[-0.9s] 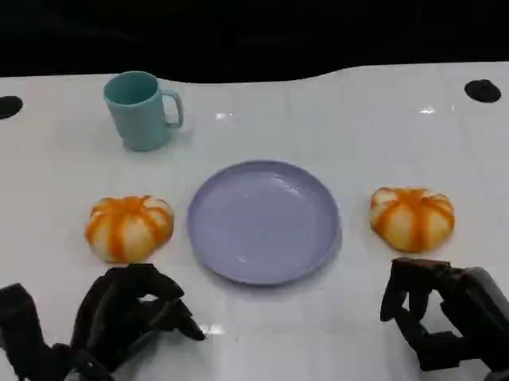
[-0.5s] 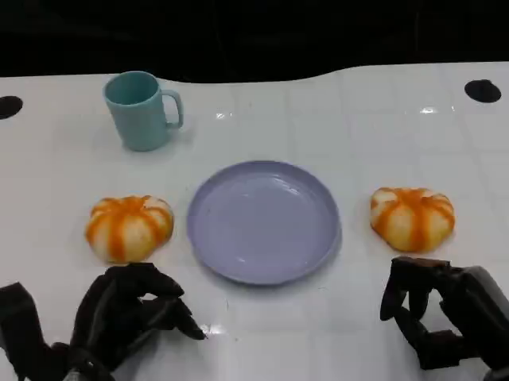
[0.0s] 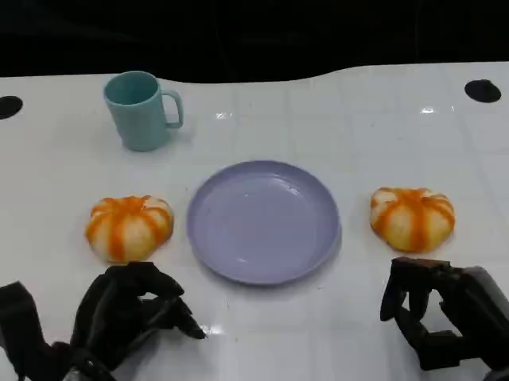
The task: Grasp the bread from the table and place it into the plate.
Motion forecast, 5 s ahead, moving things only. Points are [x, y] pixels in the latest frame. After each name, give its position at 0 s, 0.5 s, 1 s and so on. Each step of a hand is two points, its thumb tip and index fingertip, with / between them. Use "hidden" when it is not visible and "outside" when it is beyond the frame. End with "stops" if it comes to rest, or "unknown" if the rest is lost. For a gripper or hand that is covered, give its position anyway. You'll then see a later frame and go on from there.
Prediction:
orange-striped bread roll: [412, 219] [412, 219] [412, 219] [412, 219] [412, 219] [412, 219] [412, 217] [416, 216] [419, 208] [403, 186] [353, 164]
right robot hand: [397, 312]/[384, 318] [388, 299]/[367, 299] [401, 284]/[380, 242] [414, 268]/[393, 186] [415, 260]/[383, 176] [414, 263]/[379, 187] [408, 257]/[376, 191] [404, 252]/[378, 199] [402, 244]/[383, 201] [385, 223]/[370, 181] [337, 202]/[322, 161]

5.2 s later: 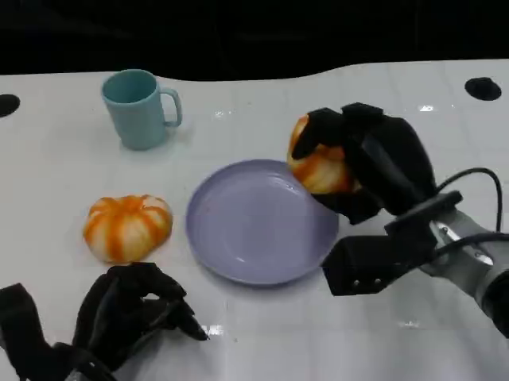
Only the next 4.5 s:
orange-striped bread roll: [326, 156] [285, 179] [278, 205] [266, 229] stops
right robot hand: [313, 195]/[296, 156] [278, 217]/[254, 183] [274, 237]/[241, 186] [260, 233]/[235, 156] [278, 240]/[250, 156] [312, 261]/[285, 199] [349, 285]/[326, 261] [371, 322]/[356, 322] [383, 336]/[369, 340] [398, 319]/[383, 325]

